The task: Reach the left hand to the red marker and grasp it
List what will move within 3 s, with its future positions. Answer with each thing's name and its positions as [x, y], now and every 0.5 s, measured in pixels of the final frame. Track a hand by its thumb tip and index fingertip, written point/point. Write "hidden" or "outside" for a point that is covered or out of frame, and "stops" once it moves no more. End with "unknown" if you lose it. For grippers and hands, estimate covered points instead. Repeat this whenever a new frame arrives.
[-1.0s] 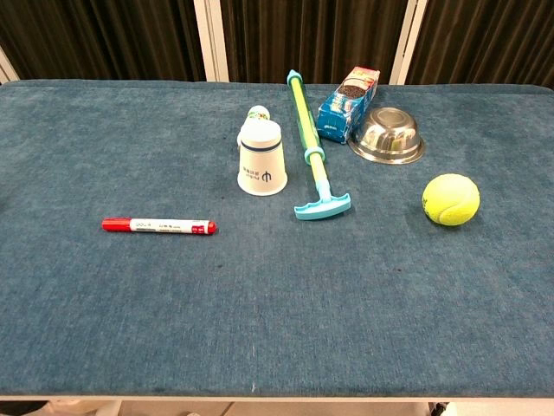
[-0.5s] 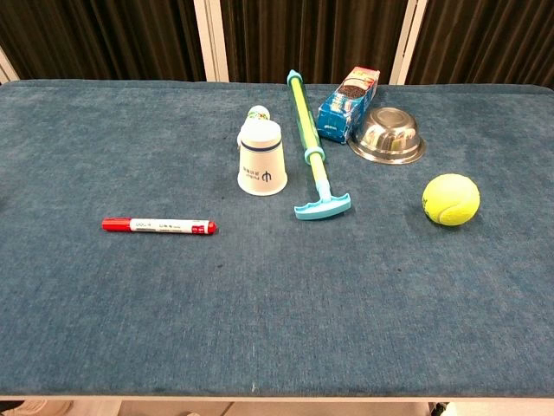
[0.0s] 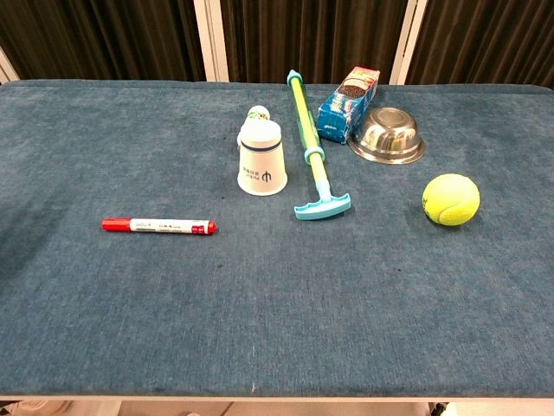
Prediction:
red and white marker: [159, 225] [159, 225] [159, 225] [159, 225] [159, 225] [152, 218] [119, 105]
left robot hand: outside [62, 209]/[96, 164] [96, 226]/[123, 187] [124, 233]/[144, 203] [145, 237]/[160, 214] [146, 226]/[155, 210] [109, 113]/[119, 94]

